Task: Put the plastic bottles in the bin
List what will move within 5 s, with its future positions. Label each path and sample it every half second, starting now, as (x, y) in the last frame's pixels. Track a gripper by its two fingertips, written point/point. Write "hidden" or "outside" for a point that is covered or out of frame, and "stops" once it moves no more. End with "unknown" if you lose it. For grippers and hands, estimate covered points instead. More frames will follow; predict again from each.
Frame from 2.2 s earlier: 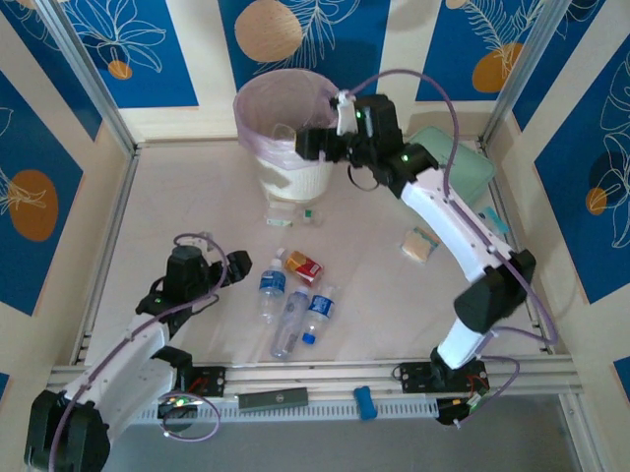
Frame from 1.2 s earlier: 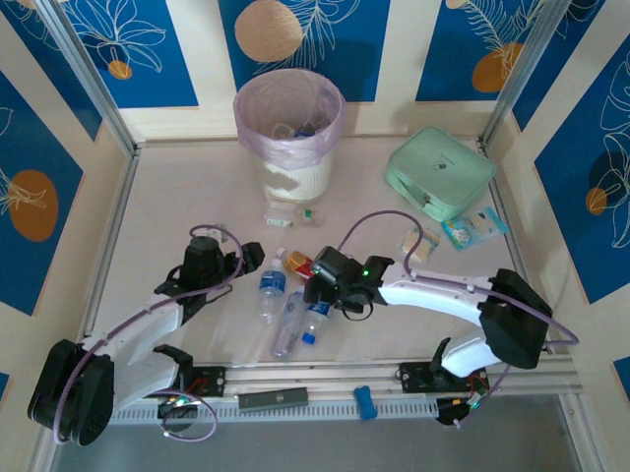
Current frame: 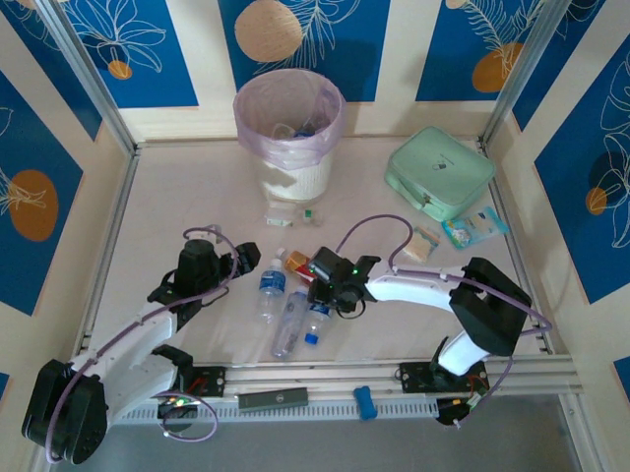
small bottle with blue cap and blue label: (319, 313) (337, 268) (342, 167) (317, 111) (298, 86) (291, 111) (307, 128) stops
robot's left gripper: (227, 257)/(254, 248) (225, 259)/(253, 249) (222, 258)/(250, 249) (215, 263)/(244, 254) (211, 272)/(240, 263) (211, 272)/(240, 263) (213, 275)/(242, 265) (230, 277)/(259, 270) (250, 275)/(282, 276) (255, 284)/(286, 290) (262, 285)/(281, 289)
robot's right gripper: (317, 297)/(335, 301) (338, 249)/(354, 254) (343, 151)/(358, 154) (316, 96)/(330, 98) (296, 71)/(311, 73) (285, 88)/(306, 89) (297, 90)/(322, 91) (325, 170)/(356, 172) (327, 234)/(358, 241) (319, 238)/(350, 247) (320, 239)/(351, 247)

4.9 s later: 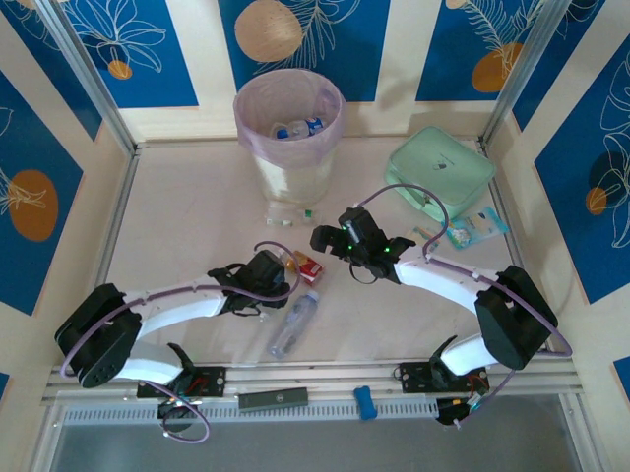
water bottle with white cap and blue label: (273, 288) (268, 275) (267, 213) (287, 122) (300, 95) (298, 109) (298, 114) stops
robot's left gripper: (260, 286)/(282, 292) (260, 279)/(277, 283) (254, 213)/(272, 215) (280, 124)/(298, 126) (292, 76)/(310, 80) (286, 97)/(319, 103) (266, 119)/(300, 127) (233, 194)/(267, 196) (219, 264)/(249, 254) stops
robot's right gripper: (319, 238)/(350, 246) (321, 239)/(352, 247) (321, 238)/(352, 246) (324, 239)/(355, 248) (334, 244)/(365, 253) (344, 246)/(375, 256) (327, 247)/(359, 254) (301, 241)/(334, 235) (289, 261)/(316, 245) (293, 270)/(312, 249) (298, 275)/(311, 258)

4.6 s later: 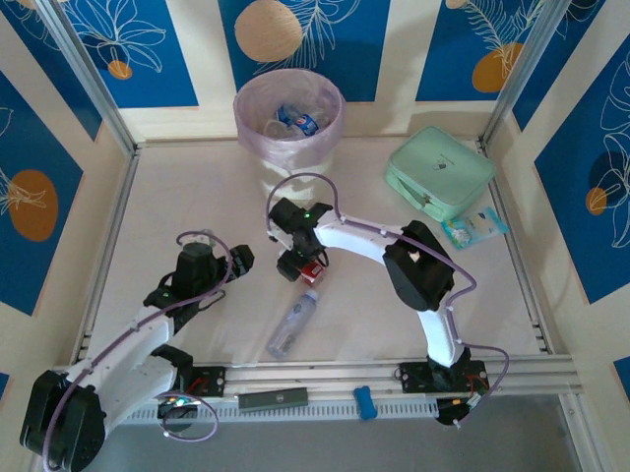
orange drink bottle with red label: (304, 265) (303, 264) (299, 256) (286, 208) (286, 149) (295, 95) (288, 108) (276, 125) stops
robot's left gripper: (218, 264)/(246, 251) (221, 264)/(248, 252) (221, 265)/(249, 252) (221, 264)/(249, 251) (218, 264)/(246, 251) (217, 263)/(245, 251) (217, 266)/(246, 256) (221, 265)/(250, 255) (232, 266)/(260, 258) (254, 290)/(283, 292) (273, 313)/(301, 327)
robot's right gripper: (293, 272)/(311, 251) (299, 274)/(310, 258) (294, 268)/(305, 255) (276, 215)/(290, 207) (284, 142)/(300, 137) (290, 86)/(306, 84) (278, 97)/(300, 94) (278, 98)/(307, 93) (298, 141)/(330, 133) (328, 208)/(362, 208) (340, 225)/(372, 233)

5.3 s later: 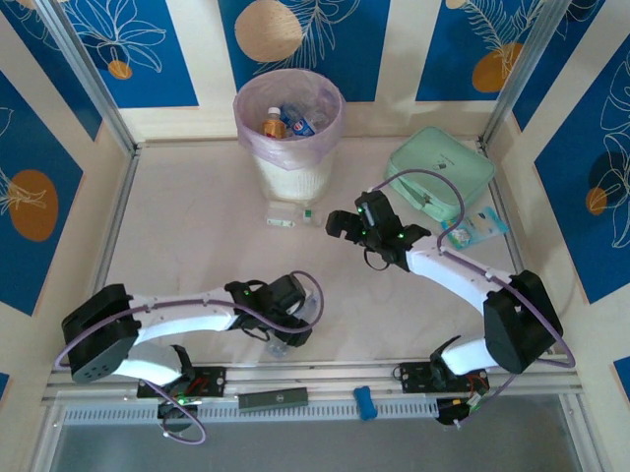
tall clear bottle with white cap: (291, 324) (288, 274) (284, 224) (281, 174) (290, 111) (297, 95) (302, 102) stops
robot's left gripper: (284, 319)/(304, 333) (289, 320)/(301, 330) (286, 274)/(300, 280) (274, 178)/(289, 181) (283, 99)/(298, 105) (285, 95)/(300, 100) (277, 98)/(309, 109) (251, 128)/(286, 137) (260, 198)/(288, 204) (275, 204)/(301, 214) (279, 200)/(304, 215)
robot's right gripper: (335, 222)/(367, 230) (334, 222)/(366, 230) (334, 222)/(366, 230) (333, 226)/(364, 235) (338, 229)/(369, 237) (348, 233)/(380, 242) (353, 234)/(384, 244) (352, 236)/(384, 246) (347, 236)/(378, 246) stops

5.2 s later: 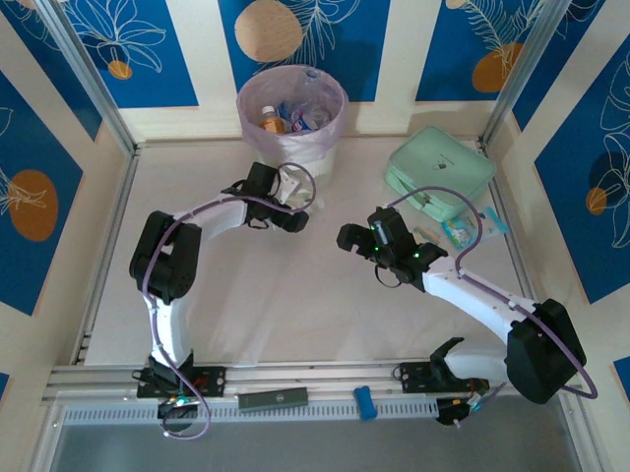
square clear bottle with green and white label: (293, 210) (293, 218) (296, 225) (299, 212) (302, 161) (285, 89) (281, 95) (284, 113) (283, 118) stops
robot's left gripper: (279, 206)/(304, 221) (283, 221)/(307, 237) (291, 224)/(304, 232) (290, 233)/(305, 242) (288, 169)/(306, 179) (275, 93)/(296, 100) (269, 92)/(288, 94) (267, 96)/(301, 96) (285, 55)/(313, 51) (313, 81)/(329, 76) (318, 72)/(342, 71)
robot's right gripper: (347, 235)/(378, 245) (345, 232)/(376, 242) (351, 226)/(382, 237) (353, 225)/(383, 237) (351, 225)/(380, 237) (353, 230)/(382, 243) (354, 231)/(383, 243) (352, 233)/(381, 246) (352, 233)/(381, 246) (355, 231)/(384, 244) (360, 229)/(389, 241)

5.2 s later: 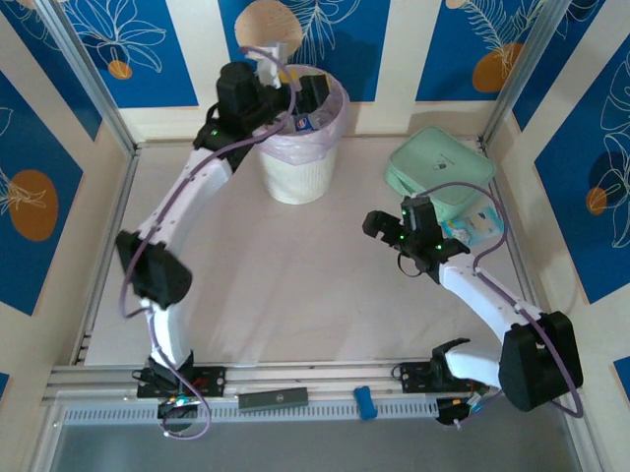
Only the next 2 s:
robot's left gripper: (296, 75)/(326, 77) (217, 160)/(255, 163) (168, 228)/(206, 223) (177, 231)/(213, 230) (181, 227)/(216, 227)
robot's right gripper: (372, 222)/(402, 234) (395, 215)/(428, 221) (400, 218)/(433, 219) (406, 221)/(439, 224) (406, 219)/(439, 221)

